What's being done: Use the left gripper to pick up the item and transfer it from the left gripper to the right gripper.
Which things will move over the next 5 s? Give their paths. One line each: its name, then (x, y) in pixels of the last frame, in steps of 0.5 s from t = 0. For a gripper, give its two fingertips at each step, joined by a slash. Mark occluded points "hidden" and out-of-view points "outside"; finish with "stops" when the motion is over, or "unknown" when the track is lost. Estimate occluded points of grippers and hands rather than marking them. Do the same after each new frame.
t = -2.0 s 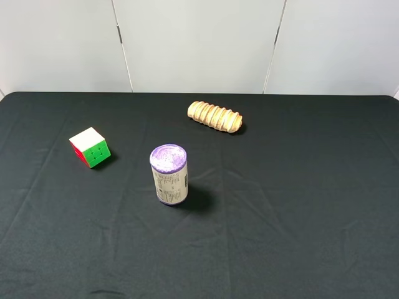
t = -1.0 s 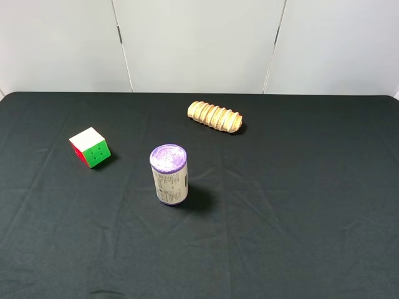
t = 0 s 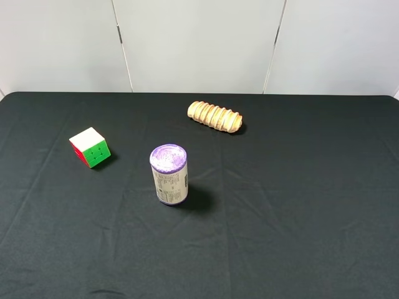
Rubik's cube: (90, 148) (90, 148) (90, 148) (90, 148) (90, 148) (90, 148) (90, 148) (91, 144) (94, 105) (107, 77) (146, 77)
left gripper: outside outside (22, 133)/(23, 126) (73, 144)/(70, 136) (98, 155)/(80, 137) (106, 161)/(80, 137) (100, 156)/(85, 141) (101, 152)/(86, 138) (105, 113)/(88, 99) (120, 83)/(100, 75) (159, 83)/(137, 77)

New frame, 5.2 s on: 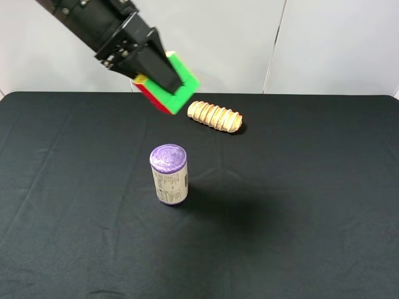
Rubik's cube: (166, 82) (201, 75) (232, 79) (240, 81) (242, 77) (244, 73) (244, 73) (242, 78) (240, 84) (239, 87) (239, 87)
left gripper: (178, 88)/(157, 81) (212, 81)/(190, 75) (242, 81)/(220, 84) (250, 82)/(228, 88) (253, 77)/(231, 85) (255, 73)/(233, 81) (255, 72)/(233, 81) (253, 76)/(231, 85) (256, 73)/(229, 86) (263, 65)/(225, 85) (245, 67)/(209, 84)
right gripper: outside outside outside (339, 113)/(389, 47) (288, 111)/(330, 45) (235, 110)/(269, 45) (212, 110)/(245, 50) (211, 99)/(235, 55) (212, 97)/(234, 60) stops

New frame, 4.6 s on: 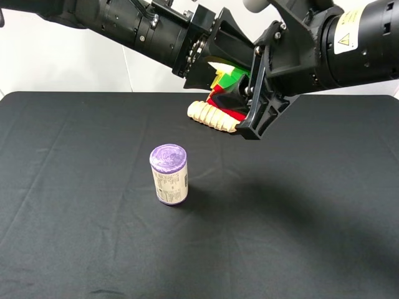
Rubik's cube: (239, 87) (239, 87) (239, 87) (239, 87) (239, 88) (240, 89) (240, 93) (256, 113) (281, 138) (306, 157) (305, 158)
left gripper: (264, 64)/(224, 85) (242, 67)/(207, 84) (189, 36)/(160, 56) (104, 3)/(83, 36) outside outside outside outside outside outside outside
right gripper: (212, 98)/(235, 61) (212, 98)/(235, 61) (212, 98)/(235, 61) (212, 98)/(235, 61) (212, 99)/(235, 61) (212, 101)/(235, 63) (213, 104)/(237, 66) (231, 119)/(255, 90) (262, 140)/(285, 122) (290, 157)/(312, 147) (287, 156)/(320, 148)

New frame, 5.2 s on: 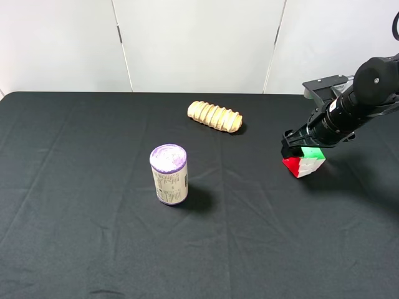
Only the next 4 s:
right gripper: (285, 155)/(322, 148) (292, 144)/(330, 135) (324, 151)/(353, 144) (365, 179)/(382, 175) outside outside outside outside outside

